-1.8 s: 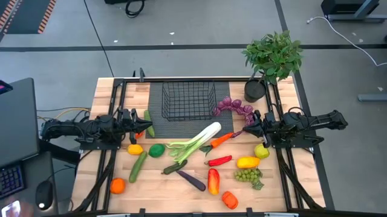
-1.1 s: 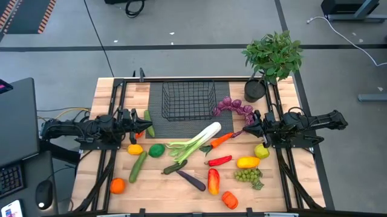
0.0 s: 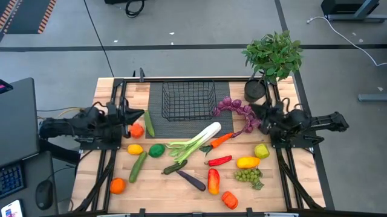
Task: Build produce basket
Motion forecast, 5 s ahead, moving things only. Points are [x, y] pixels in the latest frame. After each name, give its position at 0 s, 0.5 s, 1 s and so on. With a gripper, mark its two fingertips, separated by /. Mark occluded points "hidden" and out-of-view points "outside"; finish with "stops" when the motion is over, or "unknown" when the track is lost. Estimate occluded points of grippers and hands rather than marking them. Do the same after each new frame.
light green cucumber: [149, 124] [149, 124] [149, 124] [149, 124] [149, 124] [149, 124] [148, 124] [145, 125] [147, 119] [163, 100] [178, 100]
small orange pumpkin: [137, 131] [137, 131] [137, 131] [137, 131] [137, 131] [137, 131] [137, 131] [134, 132] [129, 133] stops
robot's left gripper: [145, 110]/[145, 112] [150, 98]/[150, 99] [141, 83]/[140, 84] [146, 100]/[147, 102] [127, 105]/[137, 109] [138, 117]/[150, 119] [140, 119]/[151, 121] [142, 121]/[151, 124] [138, 120]/[141, 122] [159, 91]/[163, 92] [168, 91]/[176, 95]
robot's right gripper: [250, 103]/[250, 102] [258, 88]/[258, 87] [236, 77]/[236, 76] [222, 79]/[223, 79] [210, 86]/[210, 85] [213, 83]/[215, 80] [211, 85]/[214, 80] [211, 87]/[214, 82] [212, 85]/[214, 81] [215, 77]/[218, 73] [216, 76]/[220, 71]

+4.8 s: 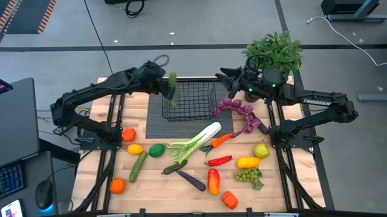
light green cucumber: [173, 89] [181, 107] stops
small orange pumpkin: [128, 134] [128, 134] [128, 134] [128, 134] [128, 134] [128, 134] [129, 134] [129, 135] [128, 138] [127, 142] [128, 143]
robot's left gripper: [170, 87]/[174, 89] [154, 94]/[164, 100] [127, 111]/[139, 117] [120, 127]/[129, 136] [122, 127]/[130, 136] [121, 129]/[133, 134] [126, 131]/[138, 129] [123, 135]/[134, 131] [123, 136]/[134, 133] [120, 140]/[132, 139] [119, 142]/[131, 142]
robot's right gripper: [216, 74]/[220, 69] [215, 79]/[220, 74] [212, 84]/[216, 78] [212, 87]/[216, 80] [213, 89]/[217, 82] [212, 91]/[217, 85] [213, 95]/[217, 88] [214, 95]/[217, 88] [217, 97]/[219, 89] [222, 92]/[224, 85] [222, 93]/[224, 86]

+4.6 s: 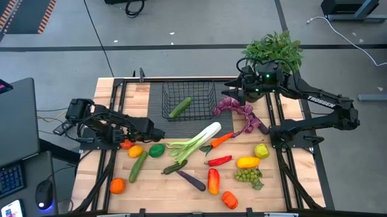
small orange pumpkin: [127, 142] [128, 143] [131, 143] [132, 142] hidden [132, 140] [132, 140] [132, 140] [131, 140] [135, 137] [141, 134]
robot's left gripper: [120, 141]/[132, 140] [121, 141]/[133, 141] [137, 135]/[144, 136] [136, 133]/[144, 136] [128, 153]/[141, 151] [122, 145]/[132, 154] [128, 138]/[132, 150] [123, 137]/[126, 148] [128, 135]/[130, 146] [129, 134]/[133, 145] [127, 136]/[134, 145]
robot's right gripper: [222, 92]/[224, 85] [222, 92]/[224, 85] [222, 88]/[226, 81] [222, 85]/[227, 79] [222, 92]/[225, 84] [222, 95]/[225, 88] [221, 96]/[225, 91] [220, 101]/[226, 97] [220, 102]/[226, 98] [220, 105]/[226, 100] [220, 105]/[226, 100]

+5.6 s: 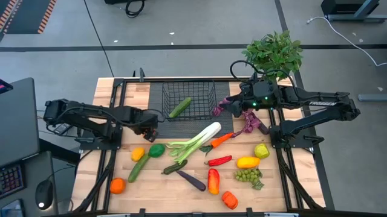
small orange pumpkin: [147, 131] [160, 125] [152, 123] [155, 122] [155, 123] [153, 123] [161, 106] [179, 89] [183, 100] [186, 107] [189, 105]
robot's left gripper: [143, 130]/[150, 135] [154, 123]/[158, 126] [142, 121]/[153, 128] [145, 113]/[158, 118] [149, 119]/[161, 126] [149, 123]/[158, 129] [150, 106]/[161, 112] [172, 80]/[182, 84] [170, 82]/[181, 88] [175, 91]/[185, 99] [176, 98]/[183, 106]
robot's right gripper: [220, 105]/[226, 99] [220, 106]/[226, 100] [220, 106]/[226, 100] [220, 106]/[226, 100] [220, 106]/[226, 101] [220, 105]/[226, 101] [219, 105]/[225, 100] [219, 104]/[225, 97] [220, 105]/[225, 99] [219, 101]/[226, 98] [209, 130]/[216, 122]

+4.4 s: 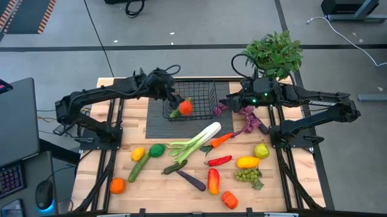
orange carrot: [219, 142] [219, 142] [219, 142] [219, 142] [219, 142] [222, 143] [219, 144] [209, 118] [202, 99] [204, 101] [205, 104]
robot's left gripper: [175, 90]/[185, 100] [177, 98]/[185, 106] [160, 99]/[168, 104] [152, 113]/[164, 116] [154, 120]/[167, 123] [154, 121]/[166, 125] [155, 119]/[166, 127] [155, 117]/[166, 125] [155, 118]/[166, 126] [152, 117]/[162, 128] [153, 117]/[161, 129]
robot's right gripper: [219, 101]/[226, 97] [211, 124]/[217, 117] [211, 143]/[214, 132] [222, 150]/[220, 139] [218, 148]/[219, 137] [216, 149]/[218, 140] [215, 150]/[216, 146] [195, 118]/[196, 113] [195, 94]/[198, 86] [196, 109]/[199, 98] [197, 131]/[197, 118]

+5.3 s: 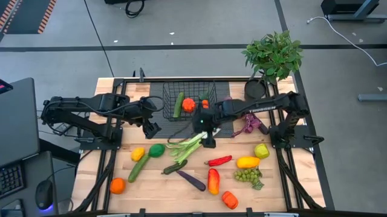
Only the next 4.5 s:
celery bunch: [193, 142] [193, 142] [193, 142] [194, 142] [194, 143] [196, 142] [192, 122] [189, 101] [189, 97] [189, 92]
robot's left gripper: [153, 117]/[161, 129] [154, 118]/[164, 128] [154, 119]/[166, 126] [160, 119]/[171, 125] [160, 124]/[170, 129] [159, 123]/[170, 129] [158, 122]/[168, 127] [158, 104]/[164, 109] [158, 103]/[164, 109] [158, 101]/[164, 107]
robot's right gripper: [200, 144]/[199, 129] [201, 144]/[198, 129] [200, 145]/[197, 131] [202, 145]/[199, 131] [200, 147]/[198, 134] [202, 147]/[202, 141] [200, 140]/[200, 138] [195, 109]/[196, 107] [194, 96]/[195, 94] [193, 97]/[195, 93]

